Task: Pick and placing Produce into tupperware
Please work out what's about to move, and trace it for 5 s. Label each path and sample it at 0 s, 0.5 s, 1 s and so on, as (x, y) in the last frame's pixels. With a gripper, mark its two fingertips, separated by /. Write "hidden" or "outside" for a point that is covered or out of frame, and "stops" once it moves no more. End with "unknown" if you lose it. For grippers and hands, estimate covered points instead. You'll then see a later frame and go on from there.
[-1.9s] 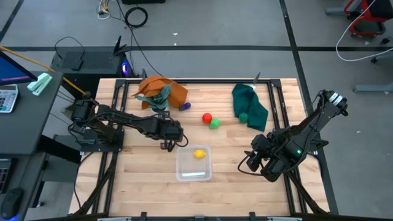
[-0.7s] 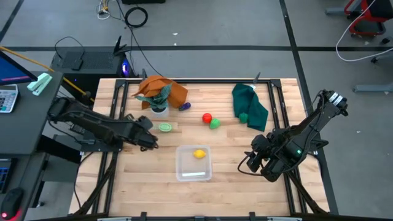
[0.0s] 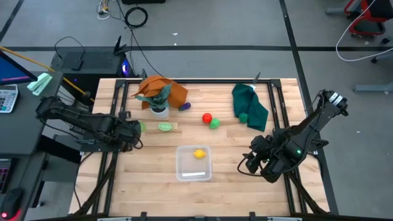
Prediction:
robot's left gripper: (133, 129)/(134, 134) (141, 130)/(143, 135) (138, 128)/(145, 129) (135, 125)/(146, 121) (135, 126)/(146, 121) (135, 128)/(145, 122) (134, 134)/(144, 127) (135, 133)/(144, 126) (133, 128)/(143, 123) stops

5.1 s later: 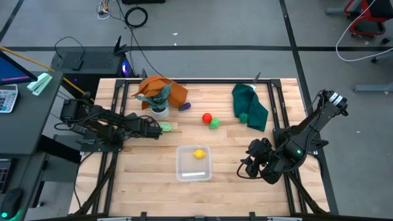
robot's left gripper: (135, 129)/(143, 126) (139, 132)/(147, 129) (148, 135)/(156, 133) (155, 133)/(164, 134) (159, 131)/(167, 133) (160, 127)/(168, 129) (159, 124)/(167, 126) (160, 126)/(168, 129) (161, 126)/(169, 129) (170, 124)/(178, 127) (179, 132)/(186, 136)

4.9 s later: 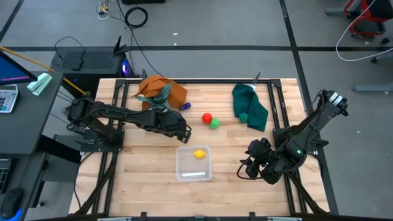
light green toy vegetable: hidden (188, 145) (194, 156) (197, 164) hidden hidden hidden (189, 170) stops
robot's left gripper: (178, 130)/(185, 134) (182, 144)/(189, 148) (187, 156)/(193, 161) (193, 163)/(199, 168) (191, 163)/(197, 169) (189, 162)/(195, 169) (189, 163)/(195, 169) (188, 166)/(194, 173) (188, 167)/(194, 174) (188, 167)/(195, 175) (189, 163)/(197, 171)

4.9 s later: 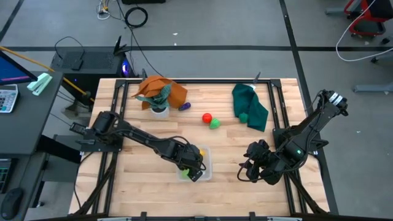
robot's left gripper: (188, 165)/(196, 173) (202, 144)/(209, 153) (202, 125)/(210, 134) (198, 124)/(204, 133) (195, 123)/(199, 132) (186, 124)/(190, 133) (177, 122)/(182, 130) (174, 120)/(179, 127) stops
robot's right gripper: (240, 164)/(243, 157) (240, 164)/(243, 157) (240, 164)/(243, 157) (235, 154)/(239, 148) (235, 133)/(241, 129) (239, 114)/(246, 111) (240, 115)/(250, 112) (237, 117)/(247, 114) (237, 119)/(247, 116) (238, 118)/(245, 116) (236, 116)/(242, 114)

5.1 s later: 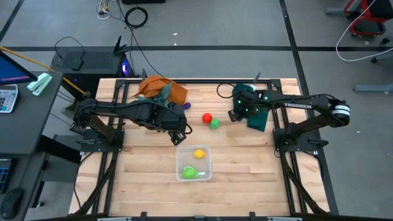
dark green toy vegetable: hidden hidden (221, 145) (200, 144) (195, 157) (197, 162) (198, 165) hidden (200, 167) stops
robot's left gripper: (174, 120)/(179, 126) (173, 123)/(177, 129) (164, 120)/(168, 126) (152, 112)/(157, 117) stops
robot's right gripper: (235, 116)/(241, 114) (230, 136)/(235, 132) (219, 148)/(222, 143) (199, 148)/(200, 140) (195, 160)/(195, 152) (197, 166)/(197, 159) (197, 168)/(198, 161) (199, 169)/(199, 162) (199, 171)/(200, 161) (199, 161)/(199, 151) (214, 138)/(217, 128)

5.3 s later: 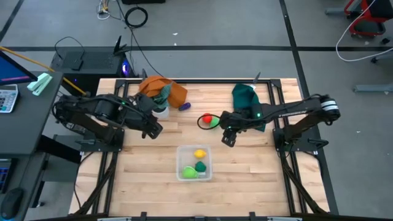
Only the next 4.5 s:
bright green toy fruit: (214, 123) (214, 123) (214, 123) (214, 123) (214, 123) (215, 123) (215, 123) (216, 122) (217, 135) (207, 151)
robot's right gripper: (224, 134)/(228, 125) (221, 133)/(221, 123) (222, 132)/(220, 120) (219, 128)/(218, 116) (216, 129)/(215, 118) (214, 129)/(214, 119) (214, 127)/(214, 121) (215, 126)/(215, 120) (217, 136)/(217, 129) (207, 158)/(206, 150)

